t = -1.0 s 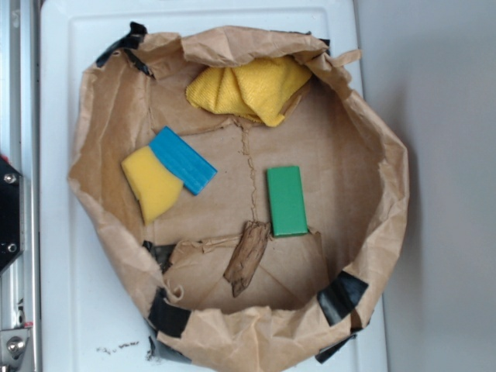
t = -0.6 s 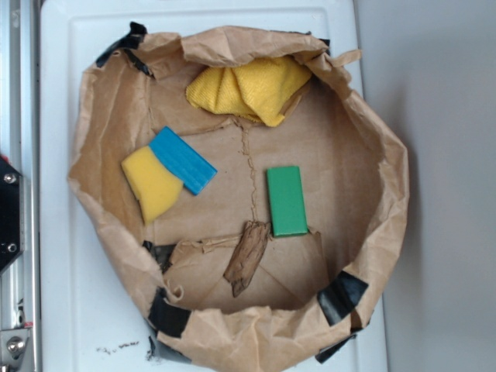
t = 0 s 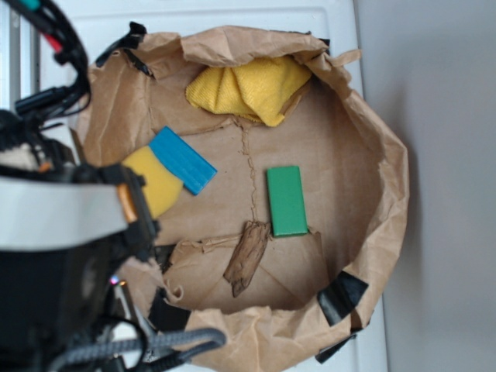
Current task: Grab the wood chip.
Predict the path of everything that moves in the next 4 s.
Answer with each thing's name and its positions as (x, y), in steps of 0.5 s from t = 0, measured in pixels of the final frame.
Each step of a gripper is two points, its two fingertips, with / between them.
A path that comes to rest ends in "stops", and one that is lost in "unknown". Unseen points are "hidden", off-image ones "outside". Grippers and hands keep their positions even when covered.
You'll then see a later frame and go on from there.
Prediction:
black robot gripper: (87, 194)/(120, 288) (98, 194)/(130, 286) (147, 194)/(172, 277) (216, 180)/(243, 254) (254, 203)/(281, 270) (241, 212)/(274, 269) (228, 222)/(267, 267) (227, 235)/(271, 275) (231, 242)/(271, 273)

